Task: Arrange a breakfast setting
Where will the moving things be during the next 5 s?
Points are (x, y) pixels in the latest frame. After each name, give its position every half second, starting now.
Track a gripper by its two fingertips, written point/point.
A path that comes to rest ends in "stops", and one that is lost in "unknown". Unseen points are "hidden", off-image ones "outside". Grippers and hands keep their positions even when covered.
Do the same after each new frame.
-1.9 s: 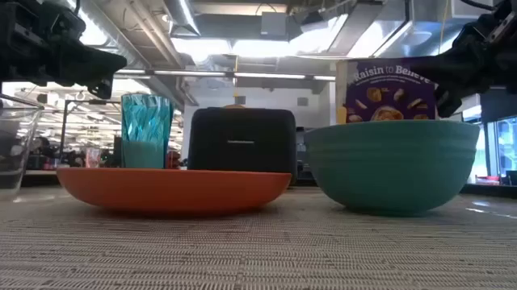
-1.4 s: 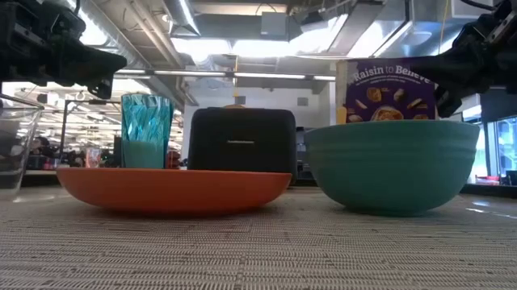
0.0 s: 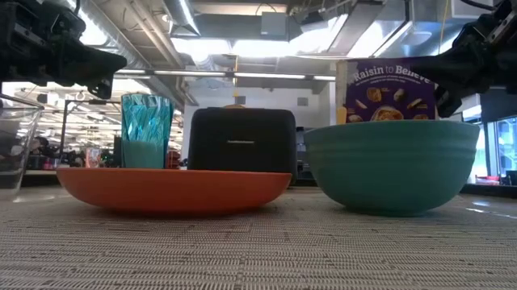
robot's left gripper: (125, 62)/(125, 62) (125, 62)/(125, 62) (131, 55)/(131, 55) (122, 5)/(122, 5) outside outside (186, 3)/outside outside (210, 7)/outside (206, 16)/(211, 7) (201, 22)/(208, 15)
robot's right gripper: (410, 68)/(410, 68) (406, 61)/(406, 61) (407, 42)/(407, 42) (419, 12)/(418, 13) outside/(413, 1) outside/(392, 0) outside (393, 24)/(402, 25) (376, 50)/(384, 55) (378, 64)/(382, 68) (376, 82)/(377, 83)

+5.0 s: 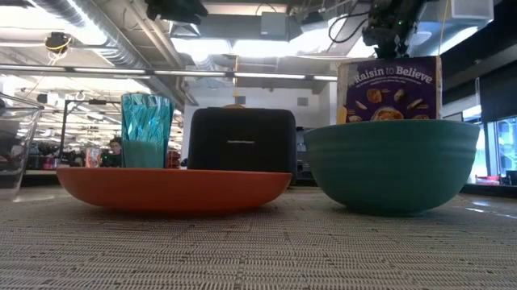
purple cereal box: (390, 125) (388, 70) (386, 16) (373, 6) (346, 0) (341, 0) (326, 0) (272, 0) (246, 0) (261, 8) (285, 17)
robot's left gripper: (201, 22)/(208, 15) (204, 20)/(211, 13) (245, 10)/outside outside outside outside (294, 6)/(296, 1) outside outside (222, 20)/(211, 23) (245, 14)/(233, 22)
robot's right gripper: (376, 82)/(377, 83) (387, 49)/(387, 49) outside outside outside outside outside outside outside/(382, 2) (397, 6)/(407, 14) outside/(434, 5)

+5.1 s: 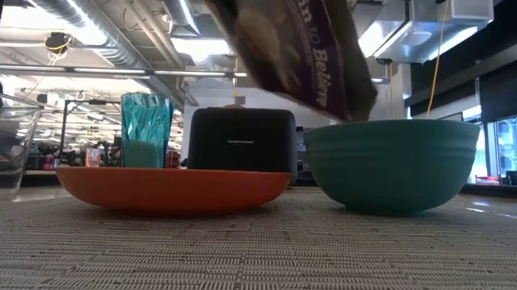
purple cereal box: (289, 19) (297, 33) (302, 37) (303, 35) (302, 34) (301, 32) (288, 35) (289, 17) (291, 2) (284, 0) (294, 0)
robot's left gripper: (249, 8)/(238, 17) (266, 12)/(254, 22) (266, 13)/(254, 22) outside/(262, 9) (268, 4)/(256, 14) (253, 11)/(242, 19) (235, 23)/(223, 27) (240, 14)/(231, 17) (242, 6)/(235, 5) outside outside
robot's right gripper: outside/(435, 5) outside/(427, 1) outside/(427, 1) outside/(427, 1) outside/(427, 0) outside outside outside outside outside outside

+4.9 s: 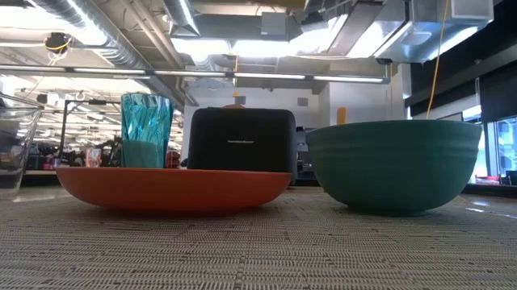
purple cereal box: (295, 0) (292, 0) (295, 0) (314, 0) (361, 40) (390, 99) (394, 114) (393, 118) (392, 122) stops
robot's left gripper: outside outside outside outside outside outside outside outside (246, 24)/(248, 10) (242, 93)/(243, 88) (236, 109)/(236, 107)
robot's right gripper: outside outside outside outside (374, 9)/(374, 9) (398, 78)/(398, 78) (398, 92)/(399, 92) (394, 87)/(403, 89) (401, 19)/(411, 25) outside outside/(409, 1)

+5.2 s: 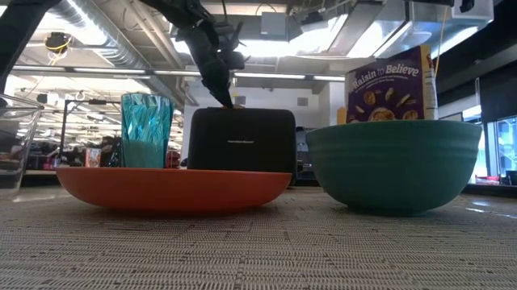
bagel half: (234, 126) (234, 126) (229, 56) (221, 66) (209, 118) (200, 168) hidden hidden hidden hidden hidden
robot's left gripper: (233, 110)/(232, 109) (231, 108)/(231, 108) (225, 30)/(225, 29) (228, 31)/(227, 29) (223, 118)/(221, 116) (222, 136)/(215, 130) (144, 18)/(134, 1) outside outside outside outside
robot's right gripper: outside/(409, 1) outside/(409, 1) outside/(409, 1) outside outside outside/(392, 1) outside outside outside/(387, 1) outside/(381, 7) (368, 1)/(373, 13)

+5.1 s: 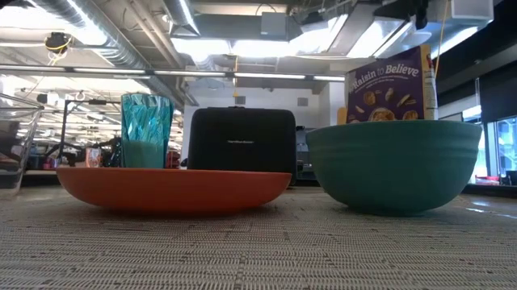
robot's right gripper: (366, 3)/(371, 15) (366, 1)/(370, 13) outside outside outside outside outside outside outside outside outside

